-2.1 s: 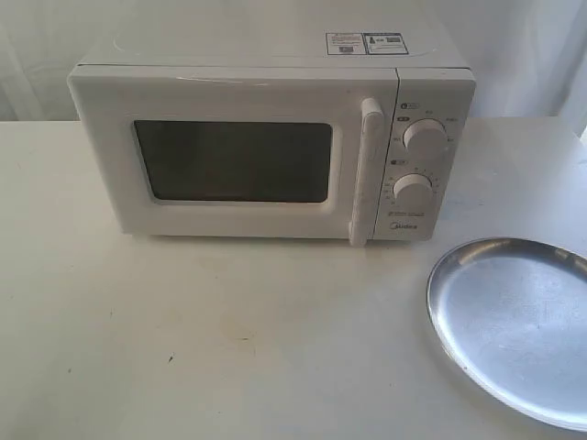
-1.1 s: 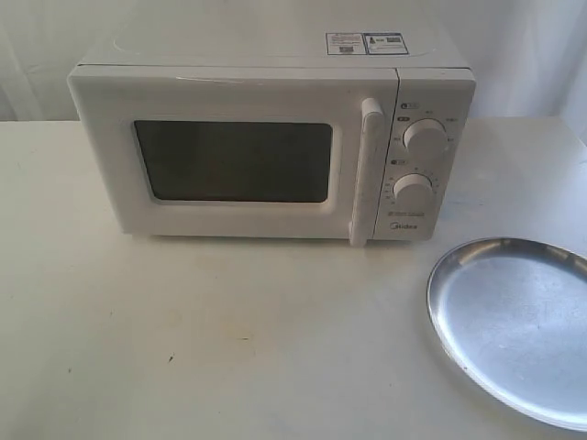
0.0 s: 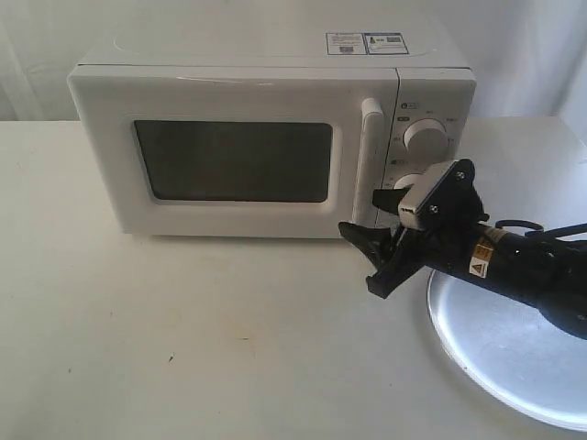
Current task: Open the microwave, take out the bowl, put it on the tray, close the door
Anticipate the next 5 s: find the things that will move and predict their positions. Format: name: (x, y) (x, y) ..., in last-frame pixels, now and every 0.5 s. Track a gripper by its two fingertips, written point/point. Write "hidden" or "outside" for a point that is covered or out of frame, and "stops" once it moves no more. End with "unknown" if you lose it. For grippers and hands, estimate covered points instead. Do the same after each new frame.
white microwave door: (235, 153) (235, 153) (231, 159) (215, 182) (199, 206) (183, 225) (129, 239) (49, 259) stops
cream bowl: hidden hidden hidden hidden hidden (244, 157) (244, 157) (244, 157) (228, 160) (193, 167) (348, 210)
robot's right gripper: (341, 227)/(370, 197) (341, 212)/(353, 199) (336, 216)/(347, 202) (305, 295)/(312, 274) (312, 380)/(321, 322) (341, 327)/(341, 326) (274, 284)/(274, 284) (276, 216)/(277, 215) (222, 183)/(248, 136) (170, 209)/(171, 205) (344, 250)/(346, 246)

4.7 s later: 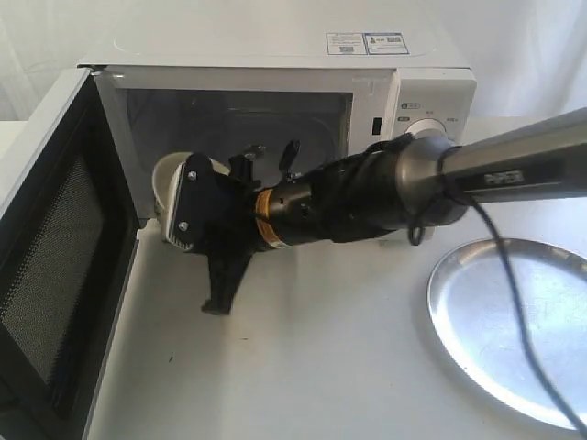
white microwave door: (50, 261) (50, 261) (50, 261) (50, 261) (50, 261) (50, 261) (50, 261) (50, 261) (64, 260) (127, 250) (203, 185)
cream bowl: (196, 187) (424, 221) (515, 242) (502, 259) hidden hidden hidden (491, 271) stops
robot's right gripper: (178, 245)/(179, 241) (427, 262)/(429, 259) (473, 286)/(476, 283) (448, 287)/(477, 262) (370, 248)/(397, 230) (204, 171)/(204, 171) (64, 186)/(65, 186) outside outside outside (326, 52)/(326, 52)

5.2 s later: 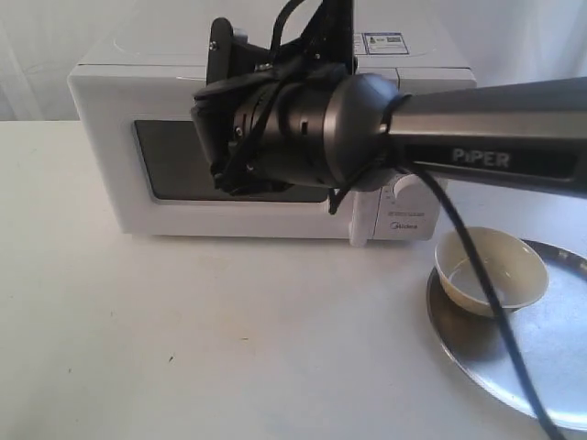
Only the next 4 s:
robot's right gripper: (343, 59)/(343, 59) outside outside (524, 11)/(524, 11) outside outside outside outside outside

